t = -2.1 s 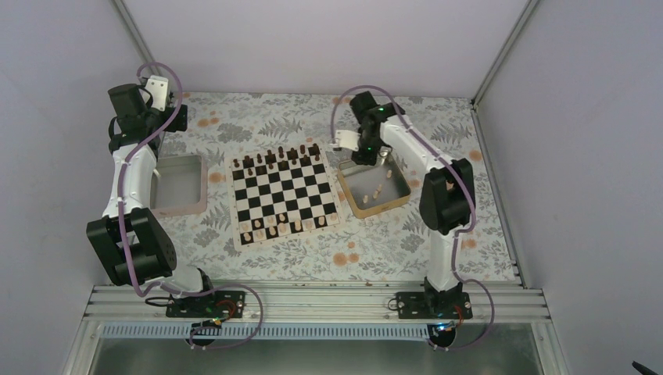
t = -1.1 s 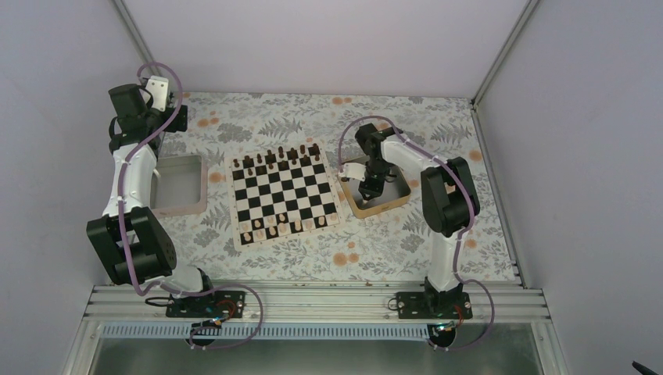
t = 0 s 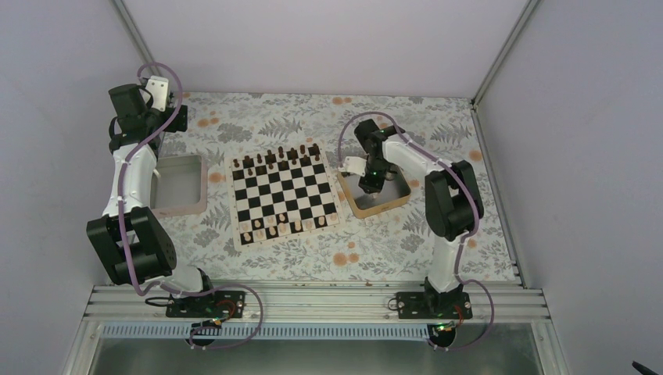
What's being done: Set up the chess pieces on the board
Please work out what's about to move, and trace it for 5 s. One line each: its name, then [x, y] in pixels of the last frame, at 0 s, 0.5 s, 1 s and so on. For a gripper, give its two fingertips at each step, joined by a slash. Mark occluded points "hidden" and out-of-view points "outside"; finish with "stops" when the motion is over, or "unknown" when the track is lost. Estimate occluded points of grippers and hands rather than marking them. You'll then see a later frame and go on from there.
robot's right gripper: [367, 192]/[370, 184] [373, 175]/[377, 165] [371, 174]/[376, 163] [375, 171]/[377, 166] [373, 163]/[375, 159] [357, 172]/[364, 160] [358, 165]/[362, 154] [370, 190]/[374, 179] [378, 185]/[381, 176] [376, 192]/[379, 183] [374, 193]/[376, 188]

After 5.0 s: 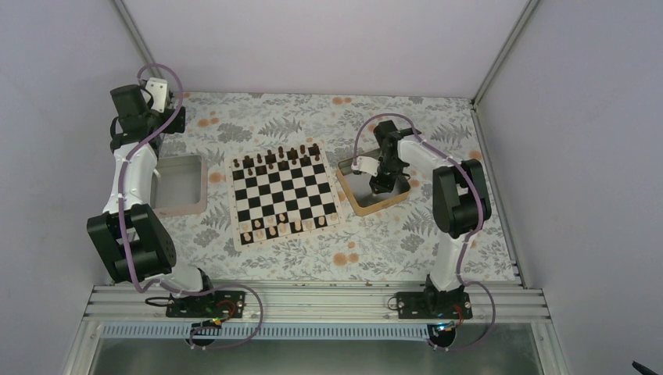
light wooden pawn: [375, 192] [374, 192] hidden hidden hidden hidden hidden [295, 213] stops
robot's right gripper: [374, 192]/[376, 188] [375, 189]/[375, 188] [352, 165]/[352, 164] [314, 194]/[314, 193] [320, 203]/[319, 202] [301, 198]/[300, 197] [294, 209]/[294, 208] [294, 211]/[294, 210] stops

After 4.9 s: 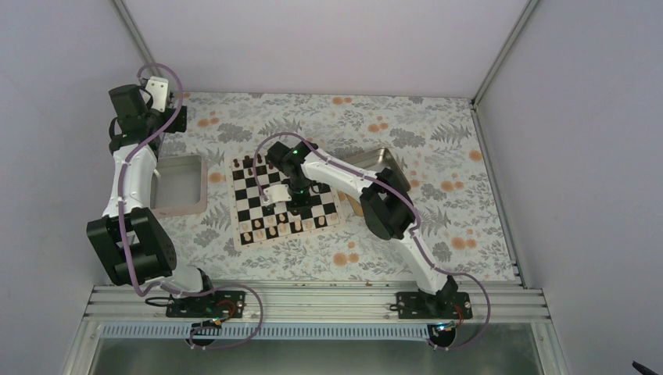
light wooden pawn: hidden hidden hidden [379, 184] [379, 184] [379, 184] hidden hidden hidden hidden [306, 212]
robot's right gripper: [295, 215]/[293, 210] [298, 215]/[295, 206] [321, 189]/[321, 178] [367, 180]/[370, 171] [377, 183]/[382, 174] [378, 186]/[382, 177] [379, 188]/[382, 184] [378, 179]/[379, 177] [331, 181]/[332, 179] [310, 205]/[309, 202] [308, 209]/[308, 207]

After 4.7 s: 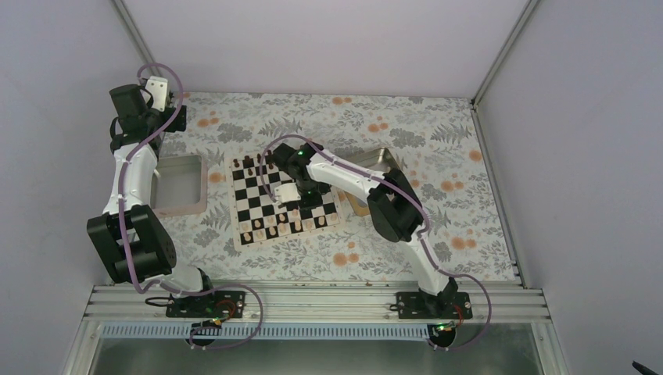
robot's right gripper: [309, 207]/[309, 205] [308, 212]/[308, 210] [308, 212]/[307, 209] [308, 214]/[307, 207] [330, 189]/[330, 180] [382, 182]/[384, 171] [385, 177]/[386, 165] [388, 174]/[389, 163] [388, 169]/[389, 166] [376, 160]/[376, 158] [325, 178]/[324, 176]

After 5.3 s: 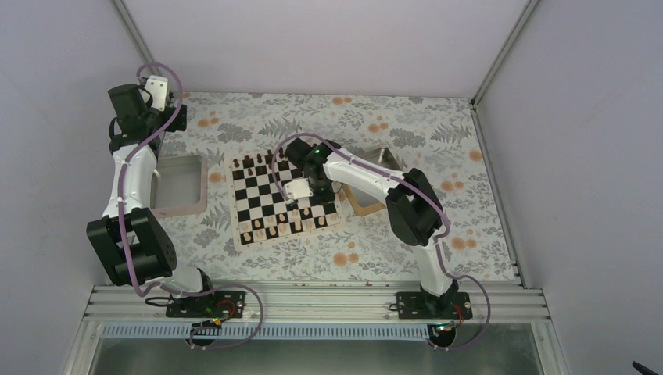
gold-rimmed metal tin: [373, 182] [373, 182] [373, 182] [373, 182] [373, 182] [373, 182] [373, 183] [374, 184] [378, 193] [381, 207] [381, 213]
robot's right gripper: [319, 200]/[318, 197] [315, 208]/[315, 205] [316, 212]/[316, 209] [318, 211]/[316, 205] [319, 212]/[317, 206] [323, 206]/[322, 199] [358, 152]/[359, 139] [367, 152]/[368, 141] [376, 160]/[377, 149] [403, 179]/[406, 169] [401, 170]/[405, 157]

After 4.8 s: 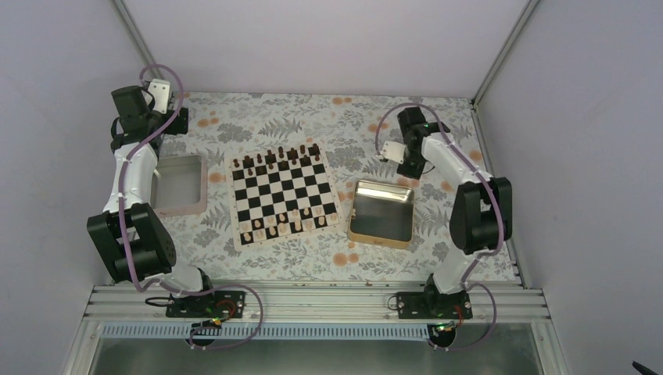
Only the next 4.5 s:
robot's right gripper: [407, 176]/[412, 164] [377, 186]/[379, 174] [360, 216]/[361, 206] [353, 222]/[354, 211] [352, 221]/[354, 207] [359, 218]/[362, 203] [357, 219]/[359, 204] [355, 220]/[358, 204] [352, 221]/[355, 205] [350, 216]/[352, 205]

